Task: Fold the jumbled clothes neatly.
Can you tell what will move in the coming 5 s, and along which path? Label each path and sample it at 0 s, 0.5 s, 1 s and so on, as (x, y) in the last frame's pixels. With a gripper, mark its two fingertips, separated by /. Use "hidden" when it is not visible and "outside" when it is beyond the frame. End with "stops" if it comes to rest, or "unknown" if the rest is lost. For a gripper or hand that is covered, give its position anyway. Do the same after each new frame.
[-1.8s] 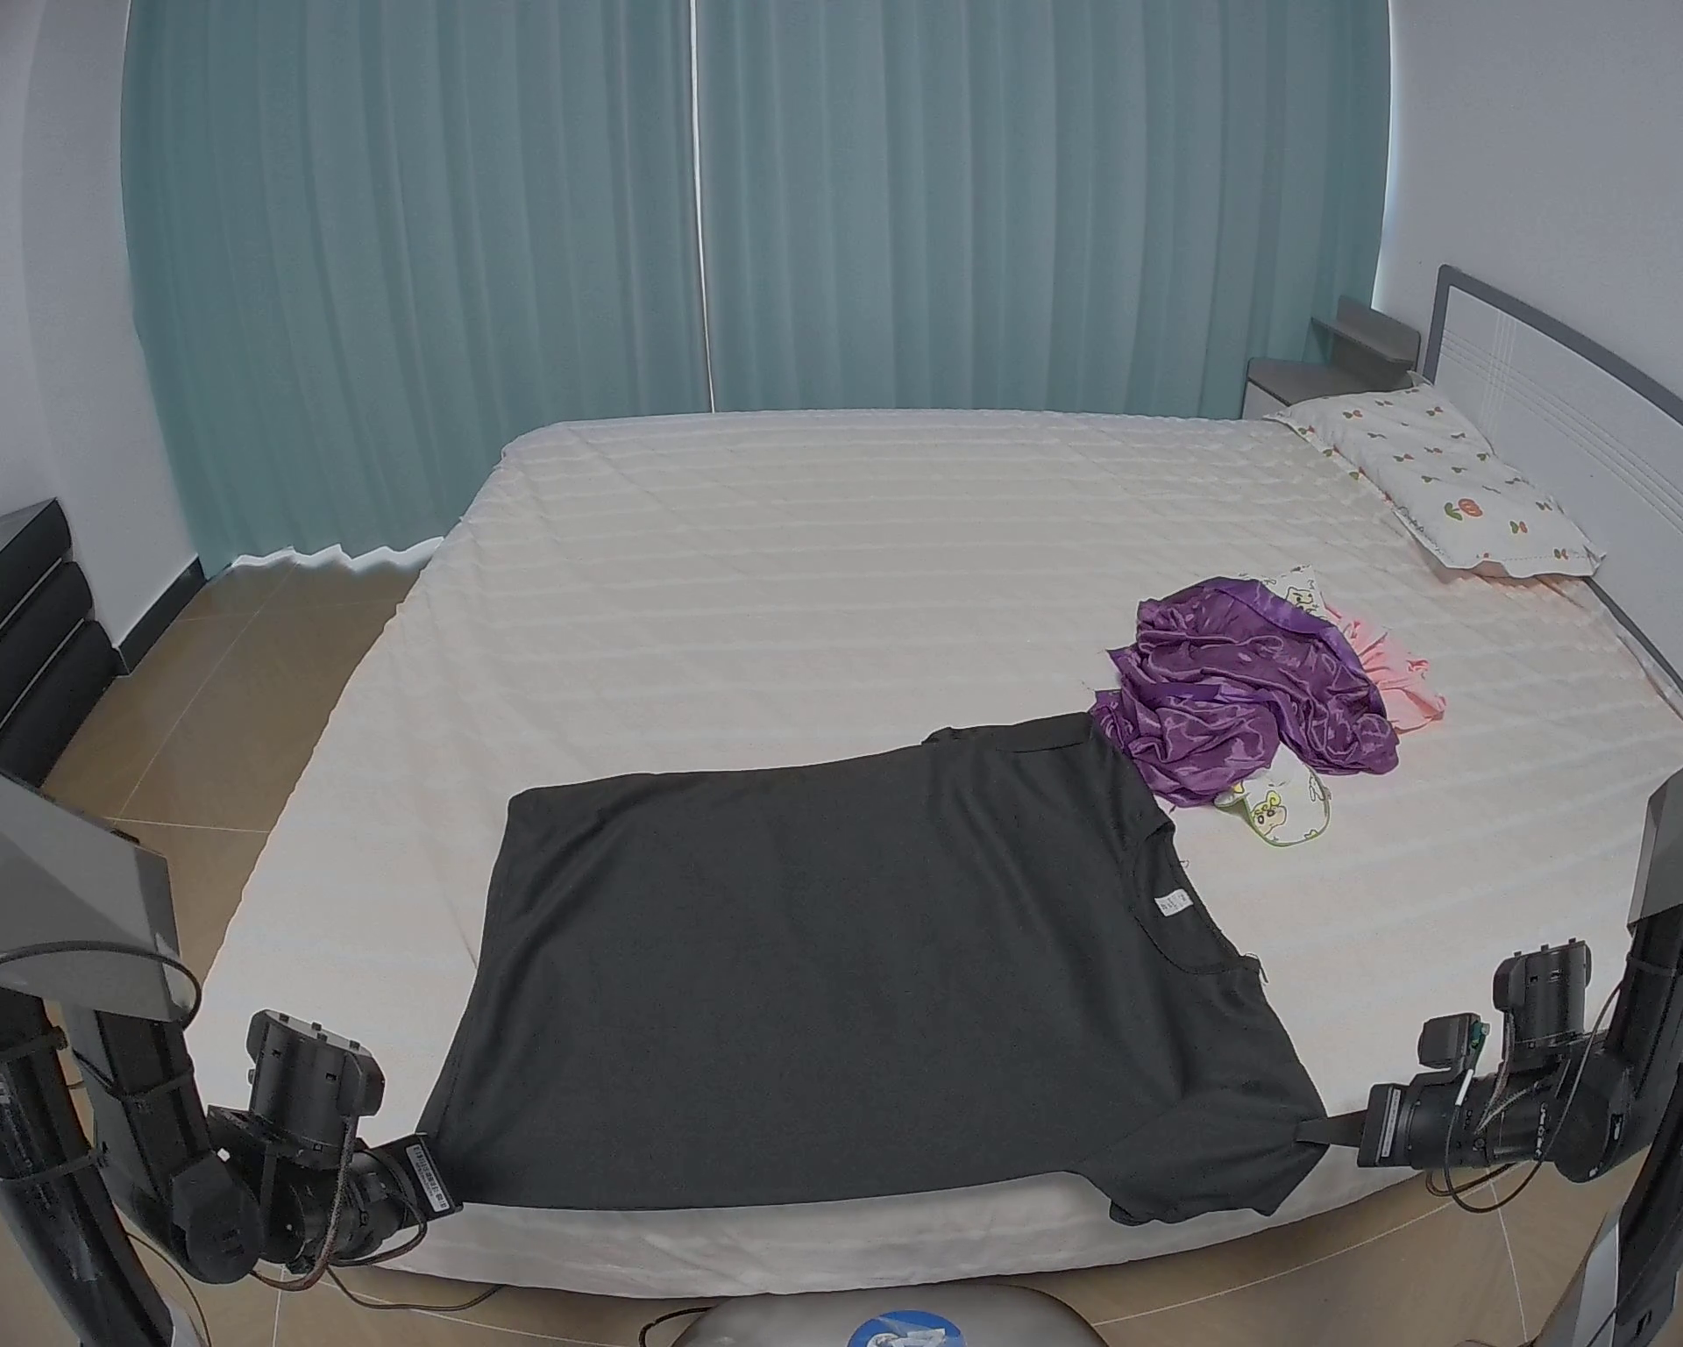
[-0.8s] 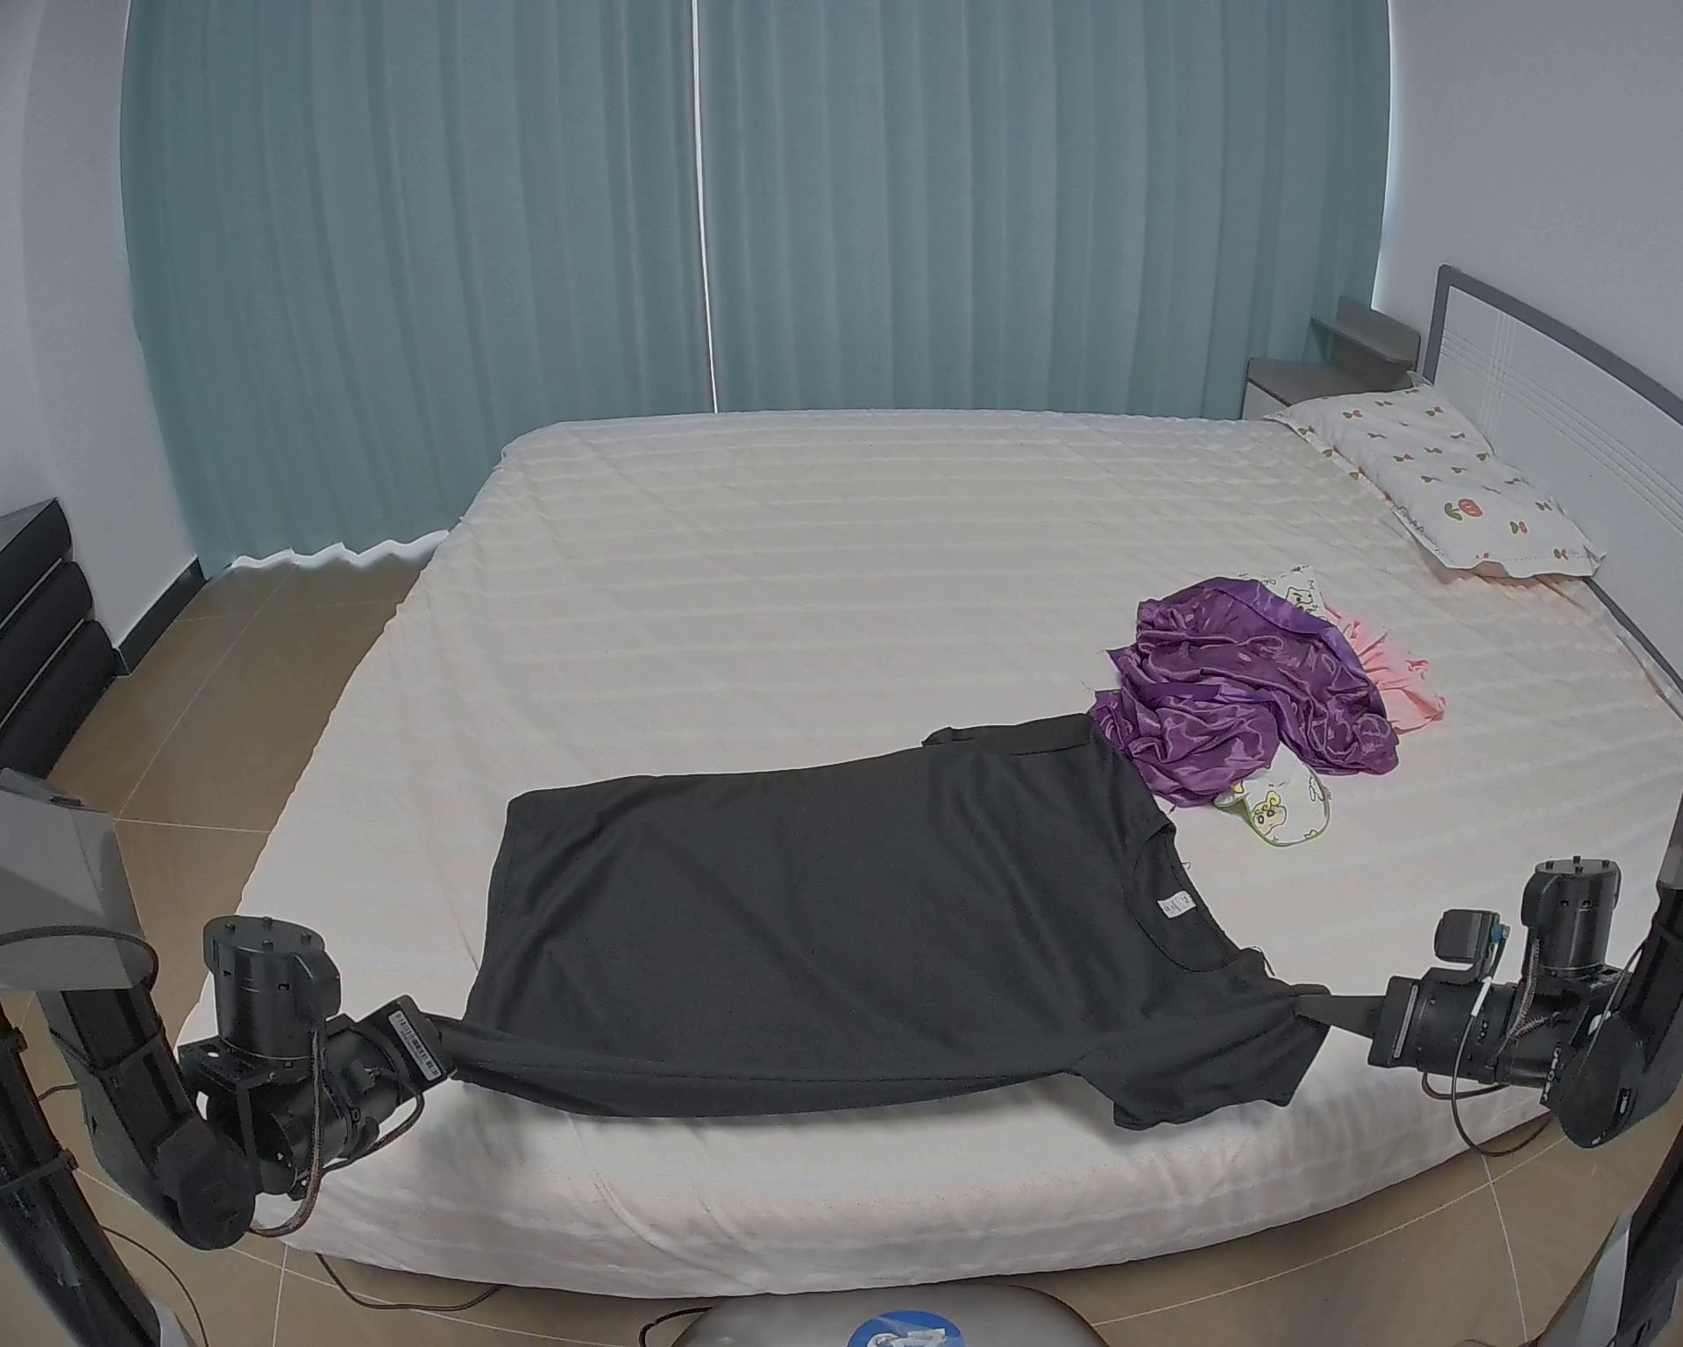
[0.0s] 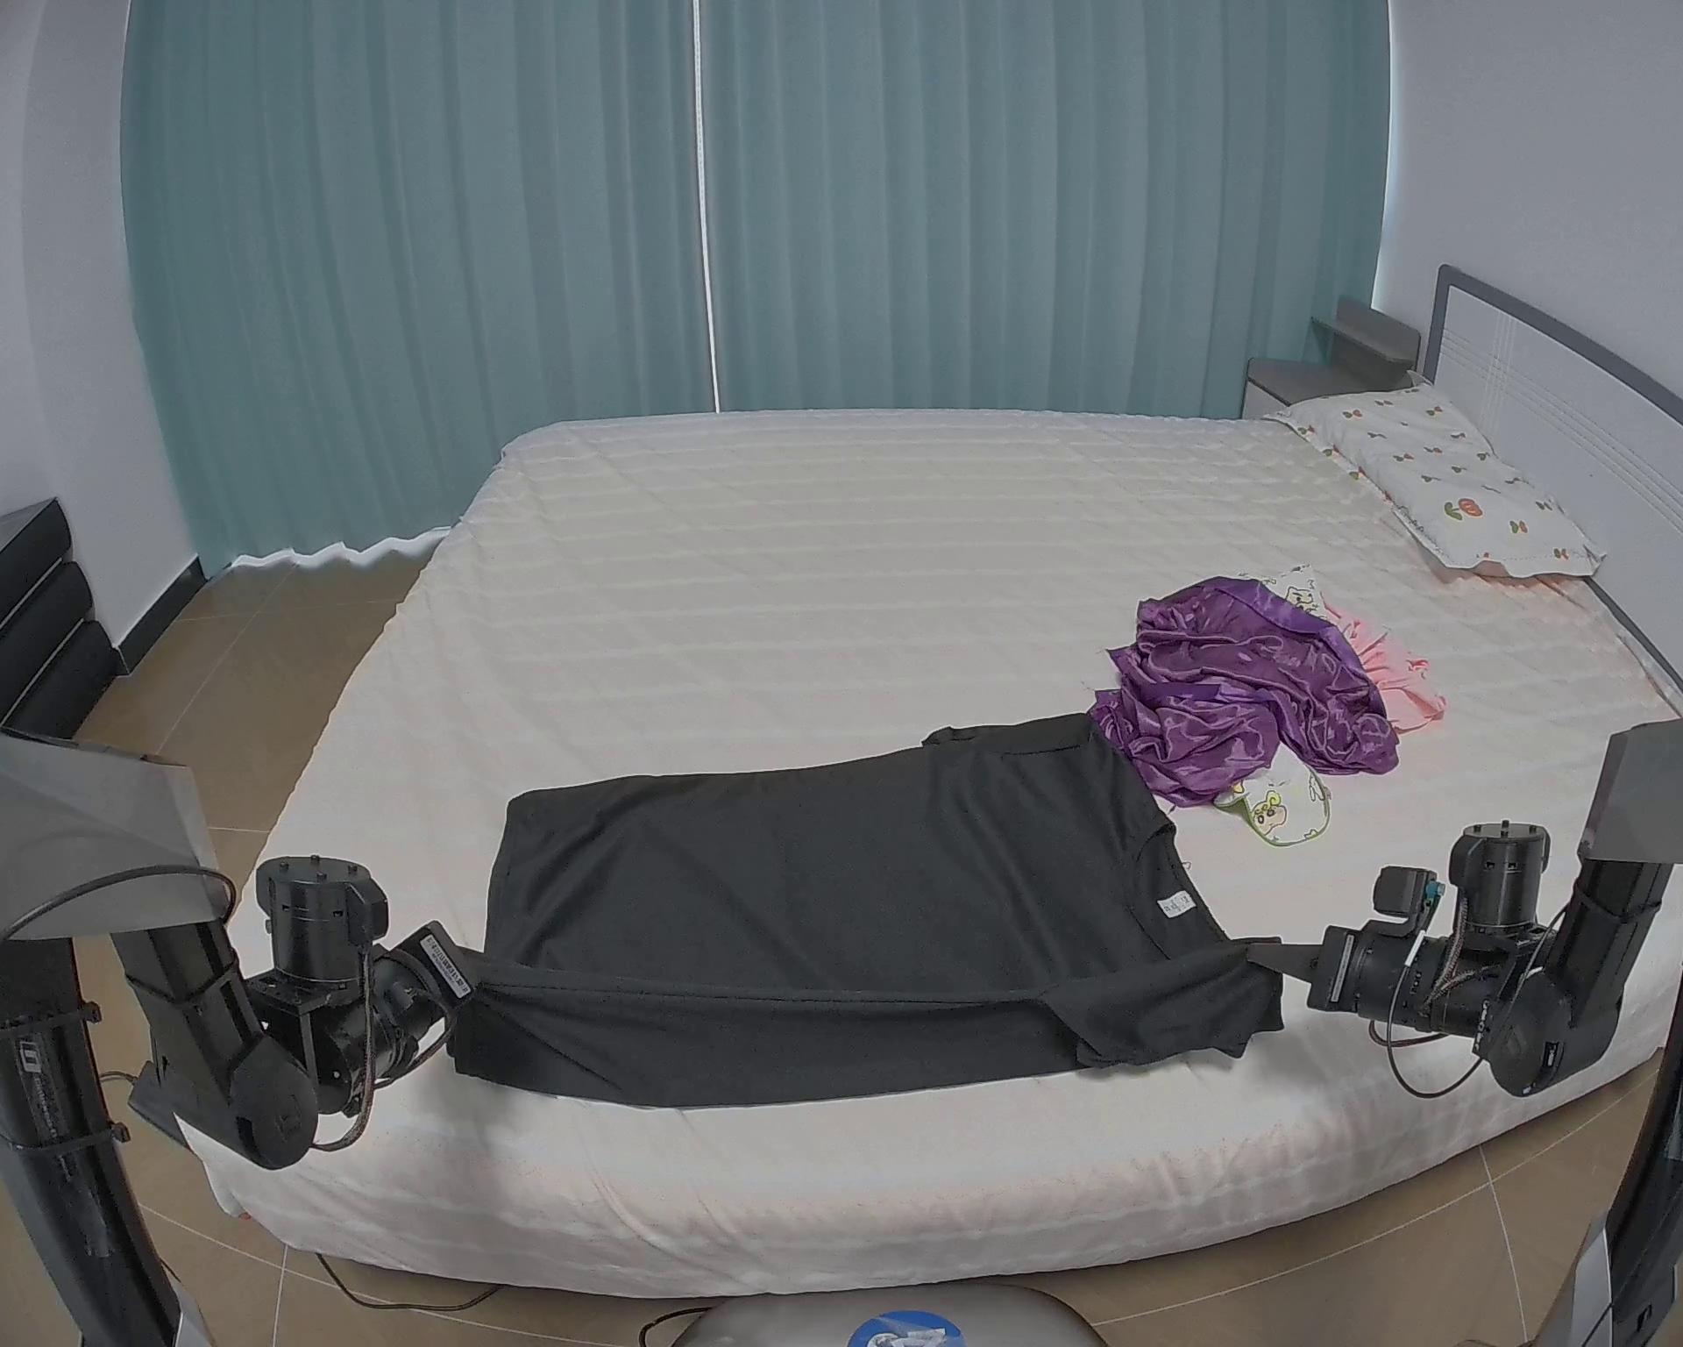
robot's left gripper: (445, 960)/(451, 956) (471, 954)/(477, 951) (489, 953)/(494, 949) (453, 984)/(534, 926) (428, 998)/(505, 941) (440, 1012)/(534, 989) (472, 1034)/(478, 1033) (457, 1054)/(463, 1053) (413, 1055)/(505, 1025) (444, 1067)/(522, 1014) (453, 1077)/(526, 1016)
robot's right gripper: (1256, 942)/(1260, 942) (1239, 934)/(1242, 935) (1215, 931)/(1218, 932) (1177, 923)/(1240, 944) (1225, 905)/(1284, 936) (1243, 927)/(1303, 958) (1248, 942)/(1308, 972) (1245, 947)/(1304, 976) (1241, 954)/(1299, 988) (1227, 979)/(1274, 1056) (1182, 993)/(1237, 1066)

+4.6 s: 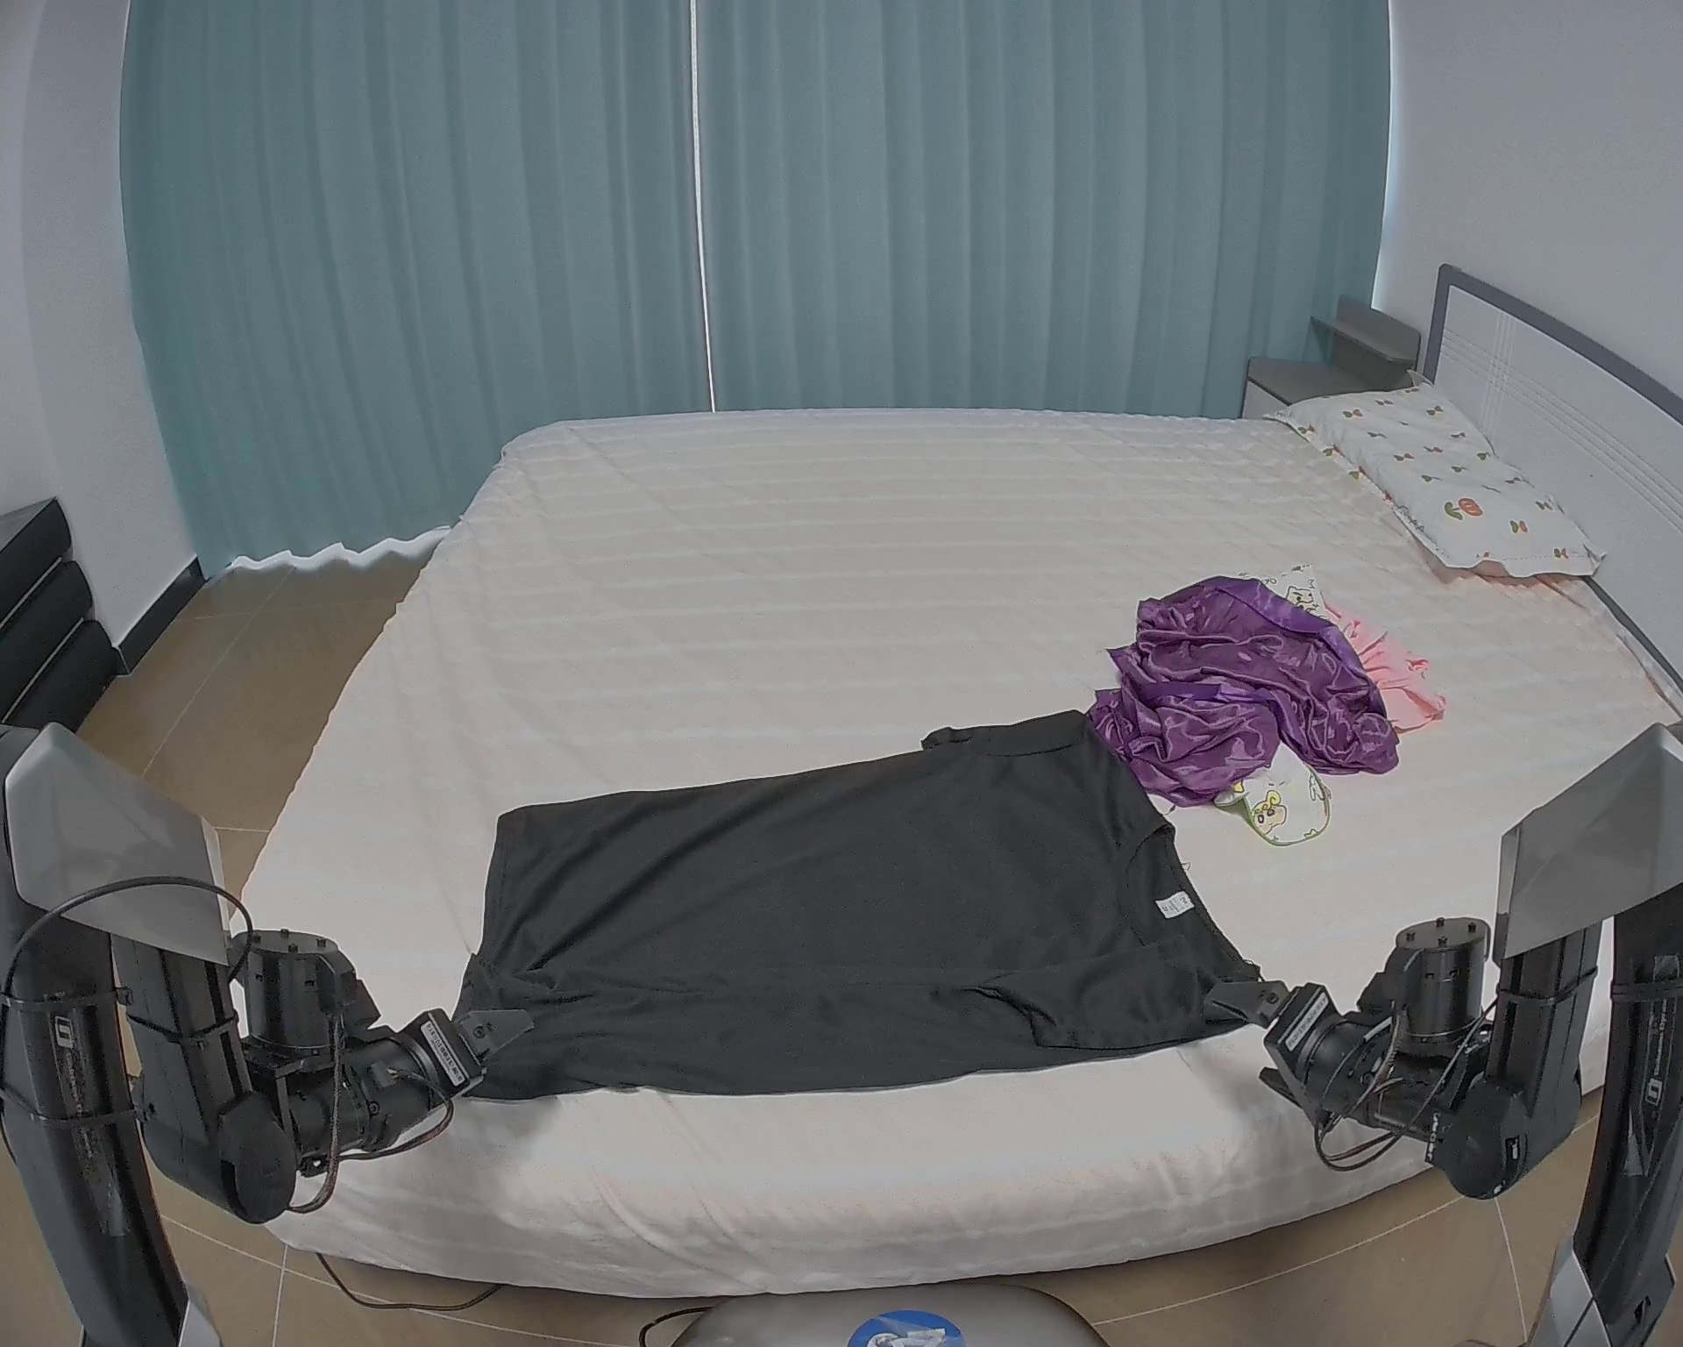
black T-shirt: (857, 921) (857, 921) (857, 921) (857, 922) (857, 923) (857, 925) (857, 928) (859, 947) stops
robot's left gripper: (449, 1076)/(526, 1020) (453, 1075)/(526, 1014) (450, 1073)/(523, 1012) (448, 1071)/(520, 1009) (448, 1072)/(521, 1011) (448, 1072)/(521, 1011) (434, 1052)/(510, 994) (439, 1063)/(515, 1007) (442, 1065)/(519, 1010) (441, 983)/(519, 930) (468, 847)/(549, 801)
robot's right gripper: (1213, 992)/(1263, 1069) (1177, 983)/(1233, 1056) (1145, 973)/(1209, 1044) (1177, 1002)/(1181, 1006) (1198, 1012)/(1201, 1016) (1193, 998)/(1217, 1024) (1200, 933)/(1265, 1003) (1231, 907)/(1295, 979) (1225, 904)/(1288, 975) (1212, 904)/(1278, 969) (1209, 907)/(1278, 967)

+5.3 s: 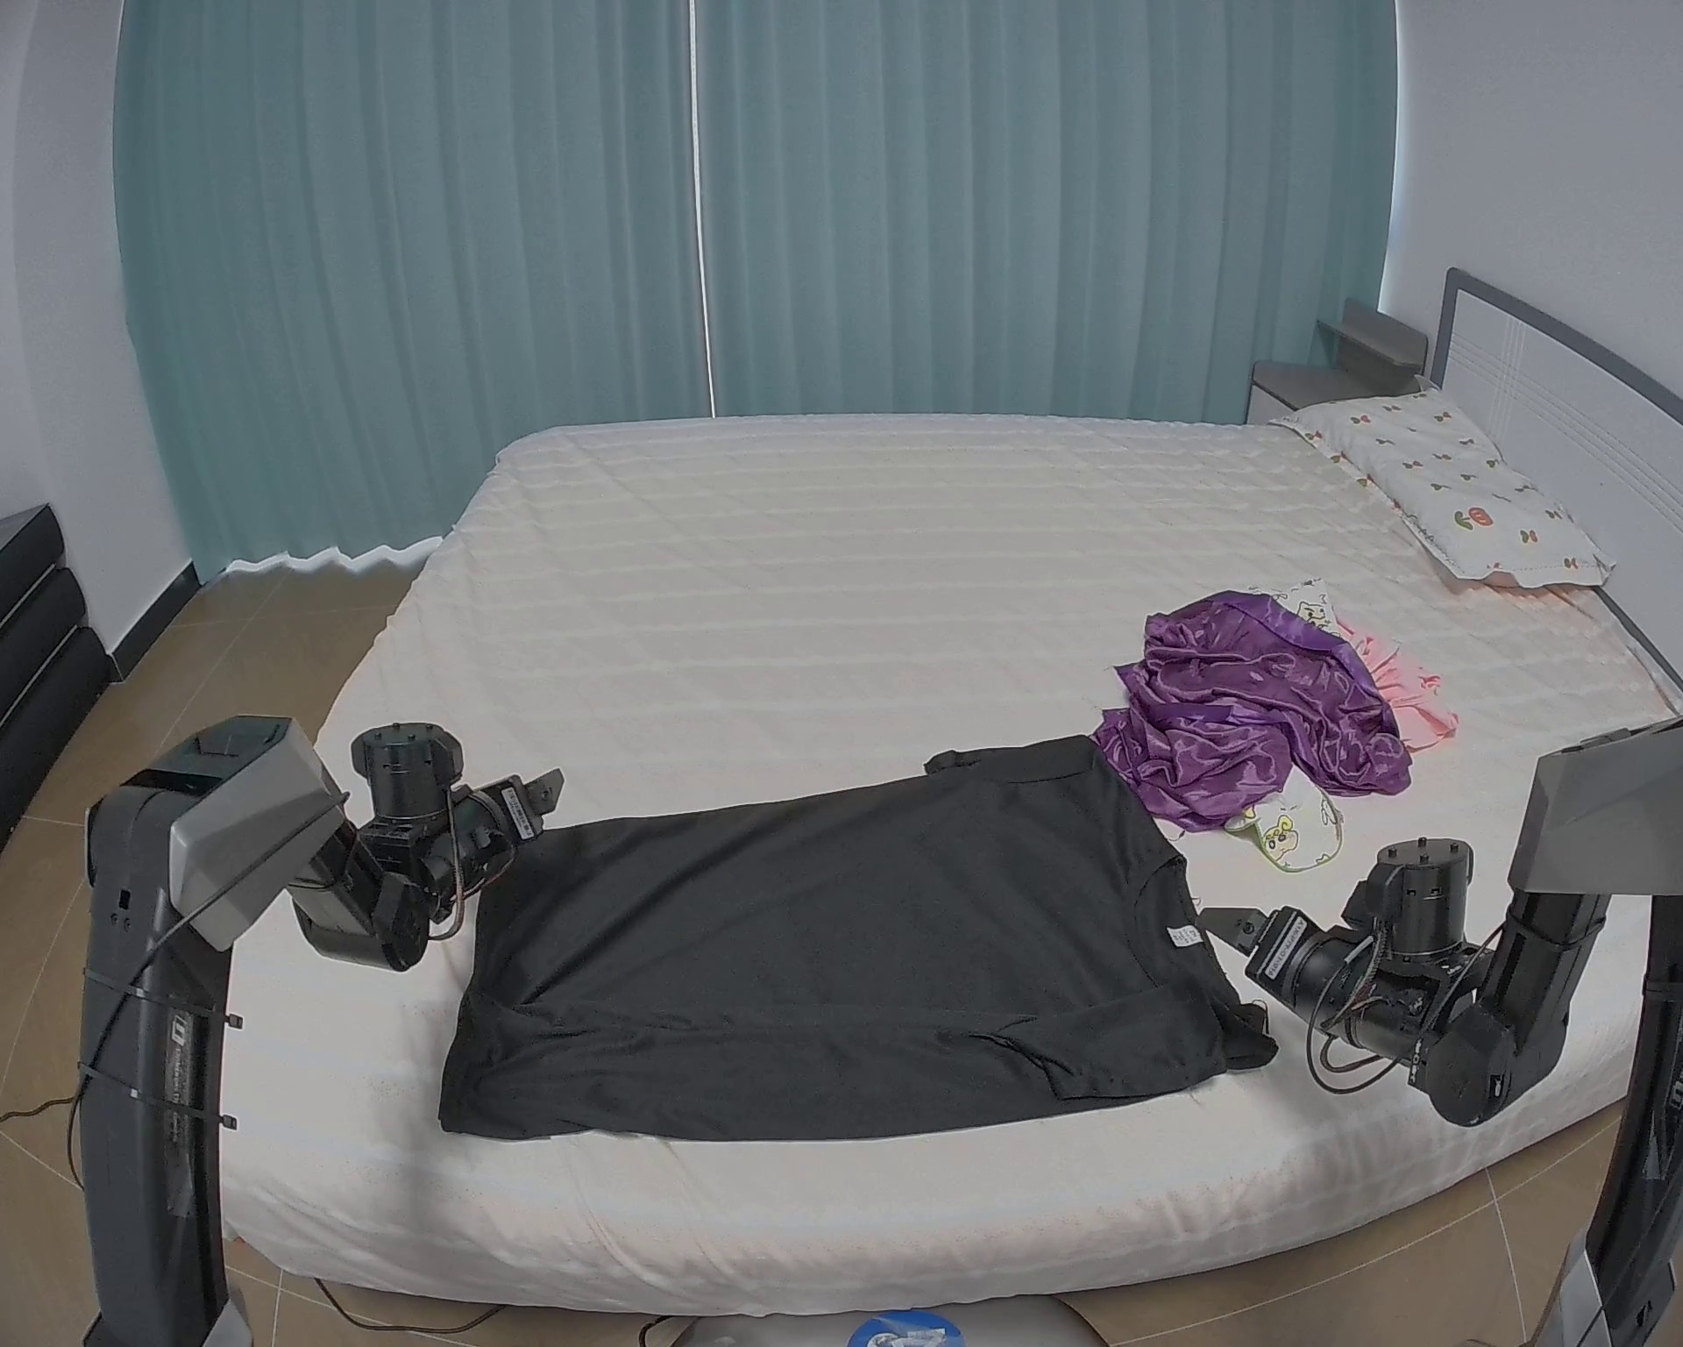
robot's left gripper: (470, 810)/(556, 780) (475, 838)/(560, 811) (520, 828)/(525, 826) (501, 808)/(506, 807) (479, 805)/(484, 803) (475, 814)/(480, 812) (476, 819)/(481, 817) (479, 824)/(483, 822) (475, 806)/(480, 804) (454, 790)/(459, 788) (453, 795)/(458, 793)
robot's right gripper: (1207, 911)/(1278, 968) (1202, 917)/(1274, 973) (1200, 919)/(1272, 974) (1177, 832)/(1244, 893) (1128, 801)/(1199, 844) (1100, 765)/(1169, 799) (1094, 767)/(1161, 801) (1115, 790)/(1120, 793) (1150, 793)/(1153, 795) (1168, 806)/(1175, 810) (1127, 770)/(1192, 812)

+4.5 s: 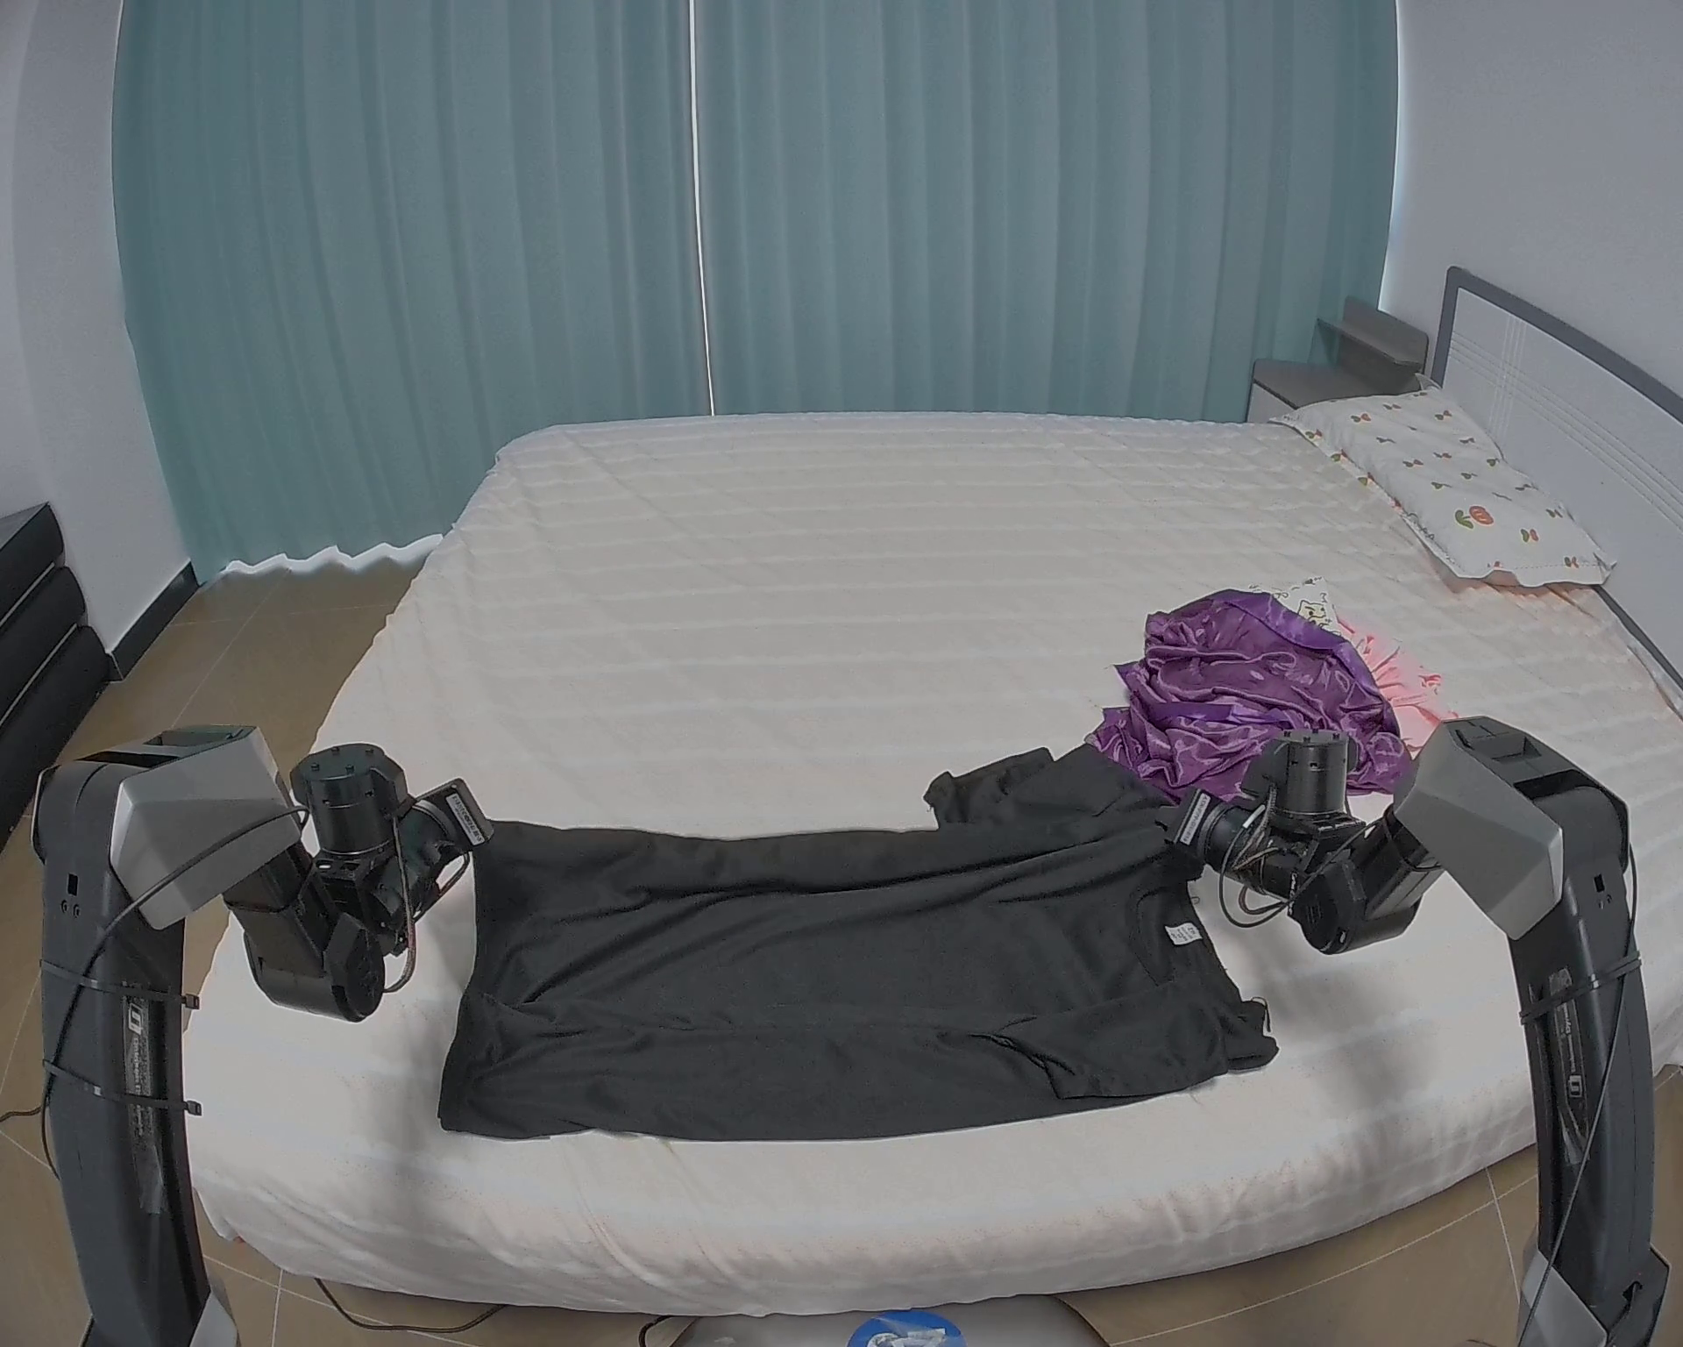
robot's left gripper: (454, 790)/(459, 788) (453, 795)/(458, 793) (442, 803)/(446, 800) (467, 816)/(547, 779) (494, 844)/(576, 818) (520, 842)/(531, 839) (488, 790)/(493, 788) (482, 785)/(487, 783) (481, 795)/(486, 793) (480, 796)/(486, 794) (476, 779)/(481, 777)
robot's right gripper: (1168, 806)/(1175, 810) (1127, 770)/(1192, 812) (1111, 779)/(1179, 821) (1129, 794)/(1198, 835) (1131, 794)/(1200, 835) (1126, 768)/(1194, 811) (1106, 745)/(1175, 786) (1074, 778)/(1143, 816) (1087, 783)/(1156, 821) (1110, 810)/(1130, 821) (1156, 763)/(1160, 765)

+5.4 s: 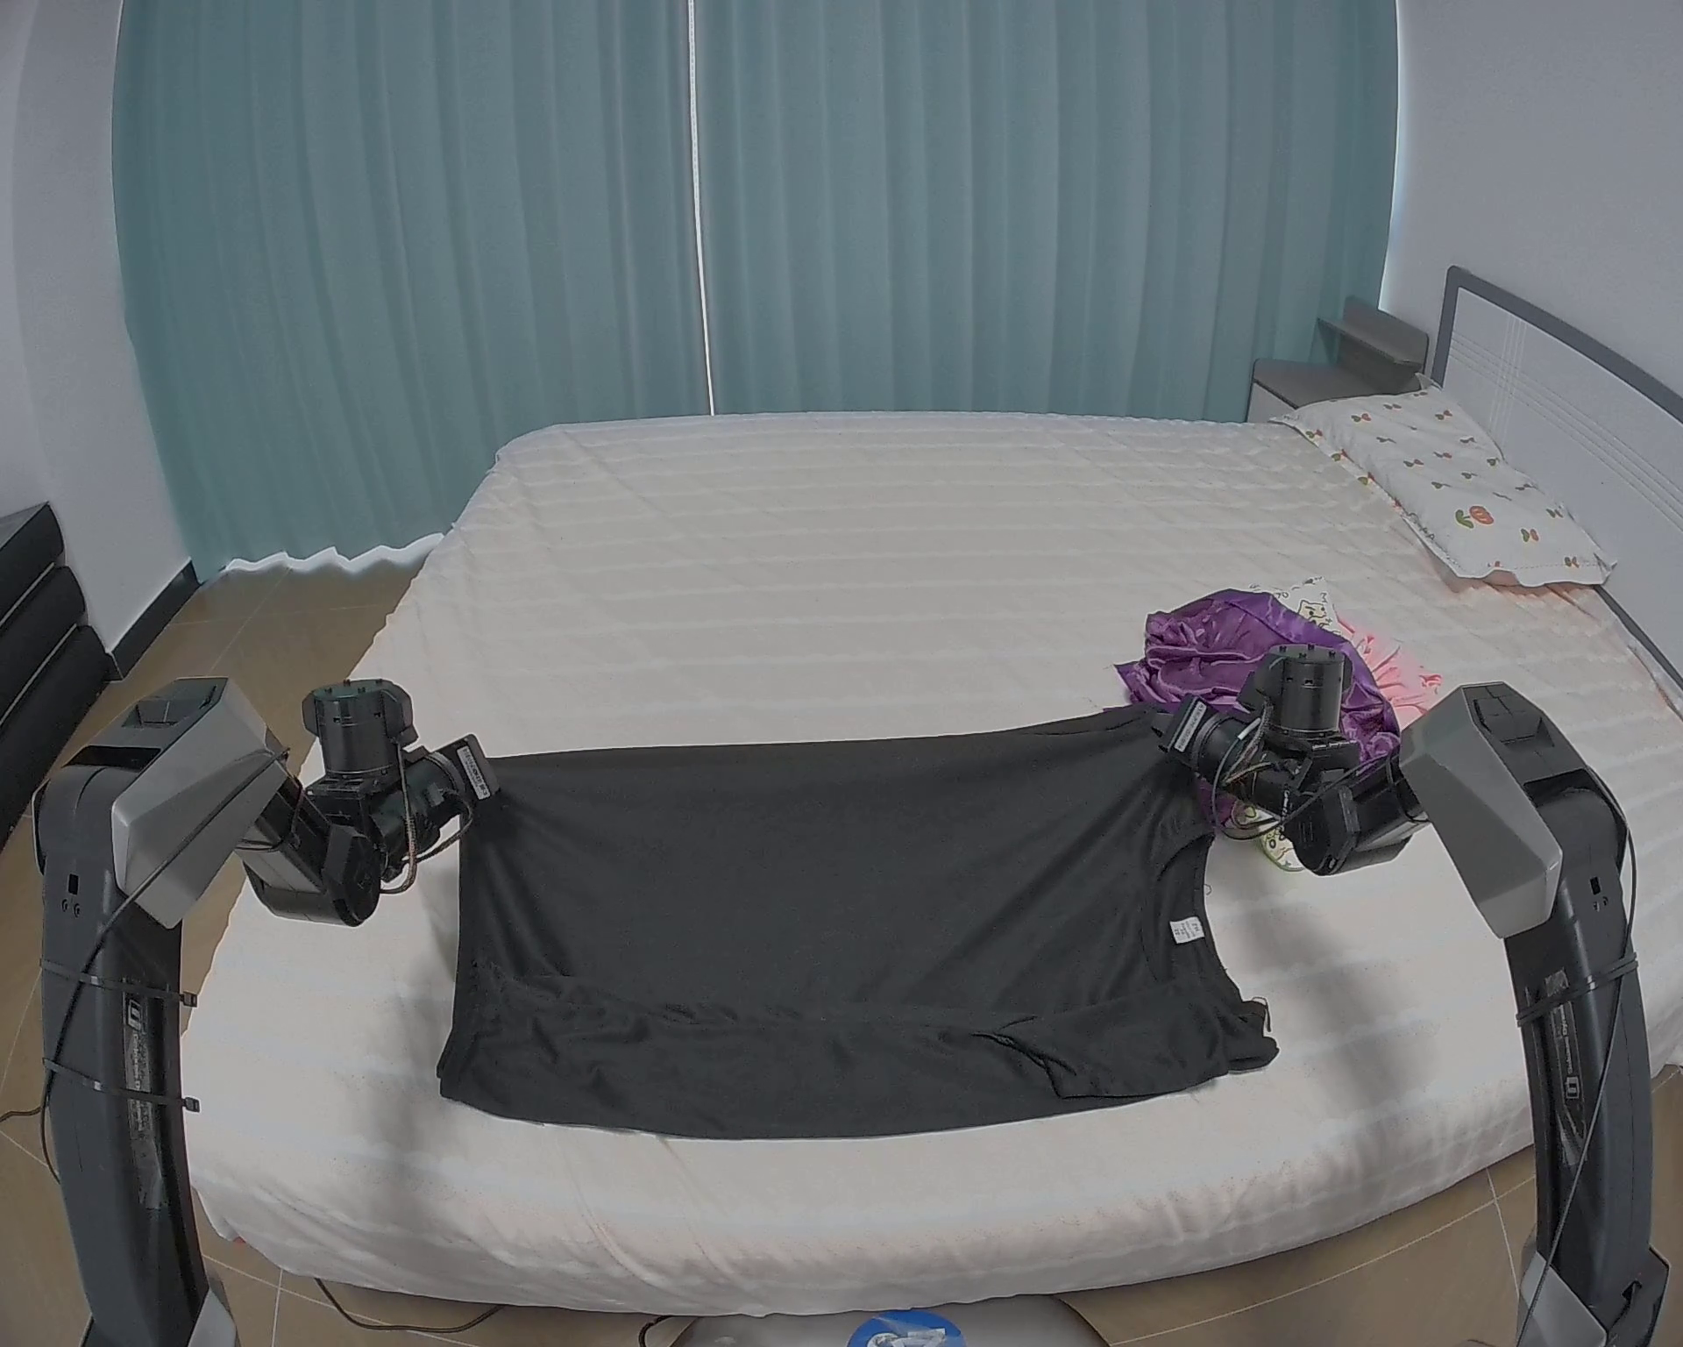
black T-shirt: (847, 929) (847, 926) (847, 935) (846, 936) (845, 938) (849, 970) (853, 993) stops
robot's left gripper: (470, 760)/(475, 758) (465, 764)/(470, 761) (442, 774)/(447, 771) (432, 752)/(437, 750) (442, 761)/(447, 759) (438, 810)/(443, 808) (444, 899)/(449, 897) (432, 938)/(481, 926) (394, 946)/(479, 916) (409, 1033)/(490, 997) (429, 1017)/(516, 986)
robot's right gripper: (1168, 714)/(1173, 716) (1174, 718)/(1177, 720) (1194, 739)/(1198, 742) (1192, 718)/(1196, 720) (1191, 736)/(1195, 739) (1206, 793)/(1210, 796) (1193, 903)/(1196, 905) (1154, 916)/(1207, 944) (1176, 890)/(1239, 946) (1203, 911)/(1262, 979) (1197, 917)/(1258, 985)

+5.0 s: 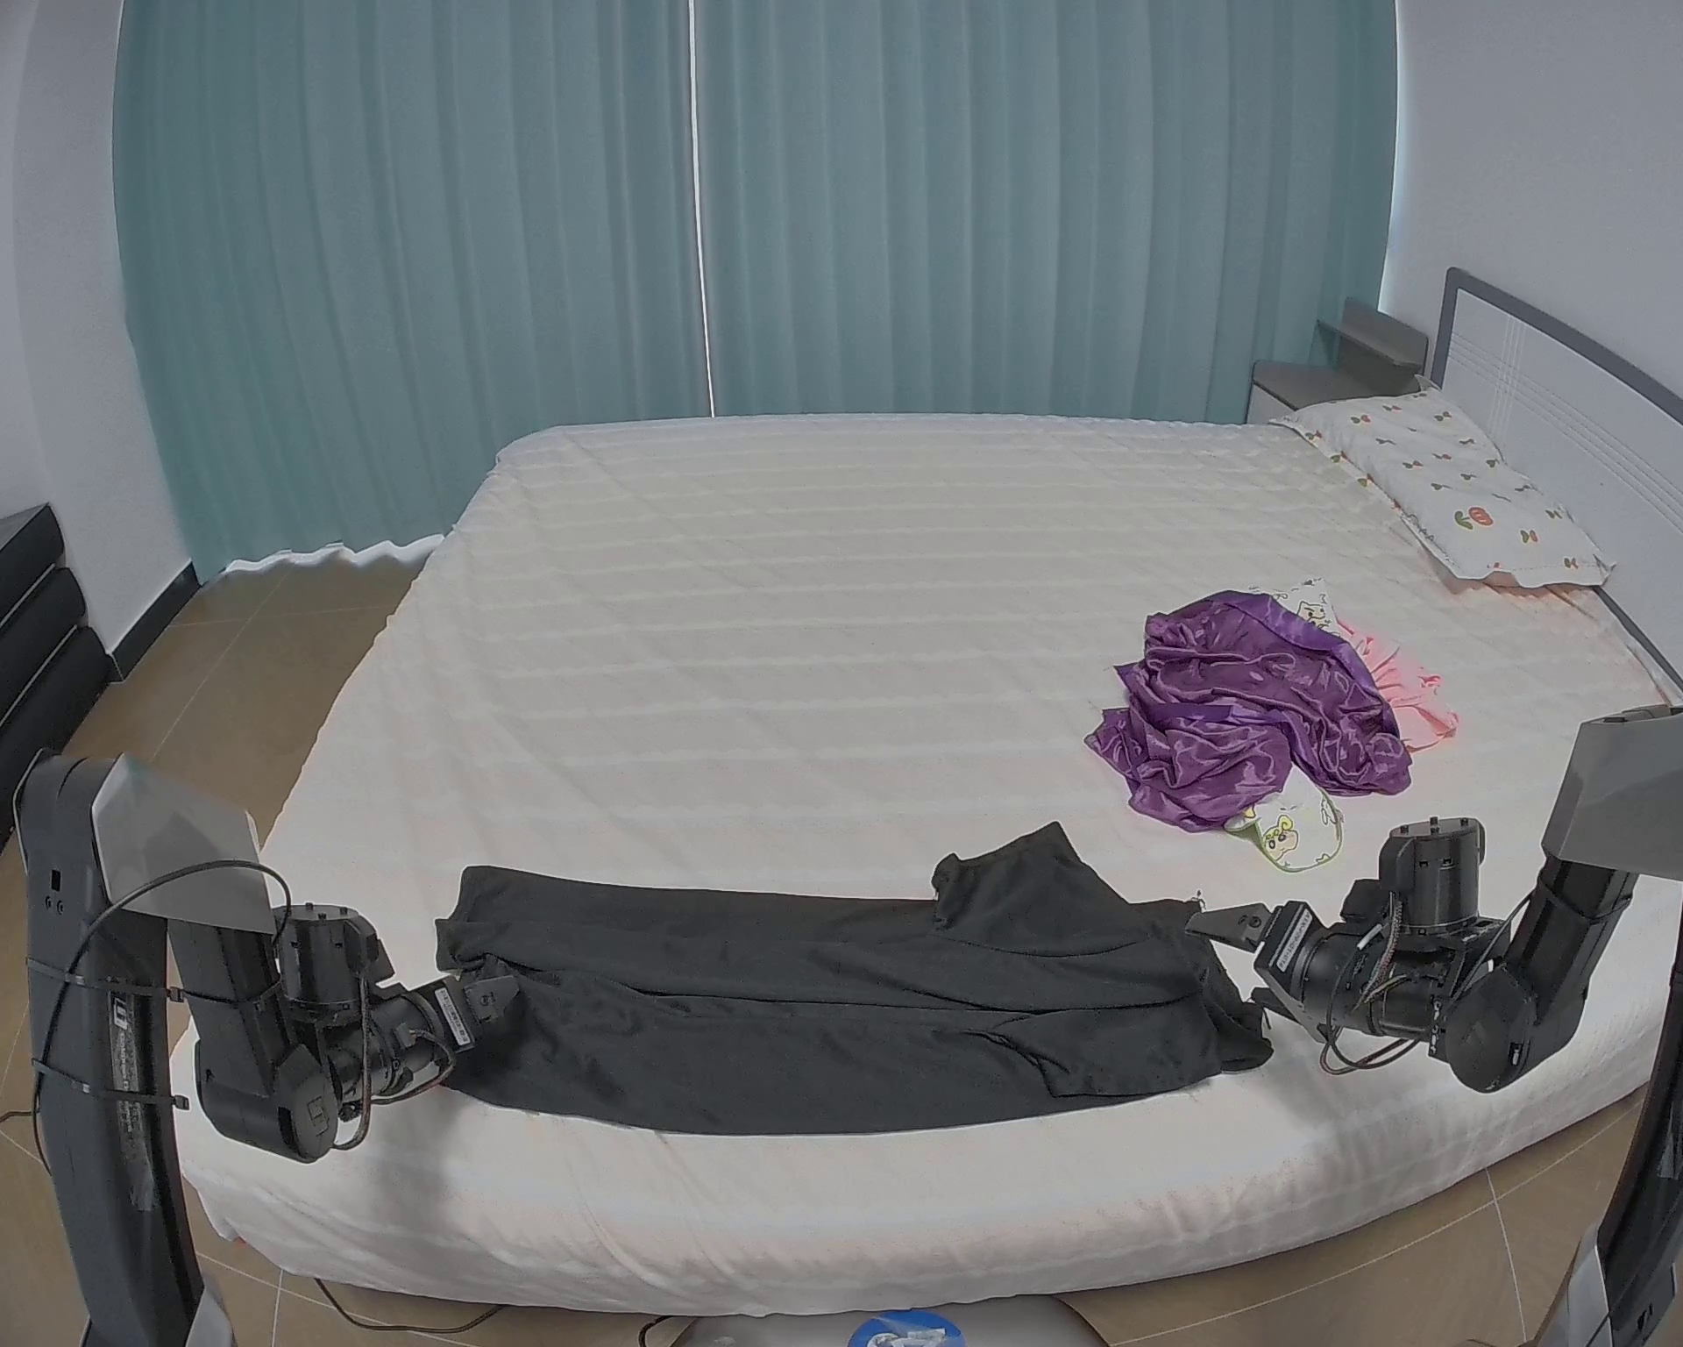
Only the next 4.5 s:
robot's left gripper: (429, 1017)/(516, 986) (453, 1037)/(458, 1036) (439, 1068)/(444, 1066) (402, 1074)/(449, 1061) (384, 1096)/(464, 1051) (399, 1100)/(477, 1050) stops
robot's right gripper: (1197, 917)/(1258, 985) (1203, 916)/(1264, 984) (1203, 923)/(1263, 991) (1193, 981)/(1258, 1045) (1182, 1016)/(1243, 1094) (1155, 1022)/(1204, 1082) (1178, 1056)/(1182, 1060) (1213, 1042)/(1216, 1046) (1159, 968)/(1230, 1043) (1078, 833)/(1160, 895)

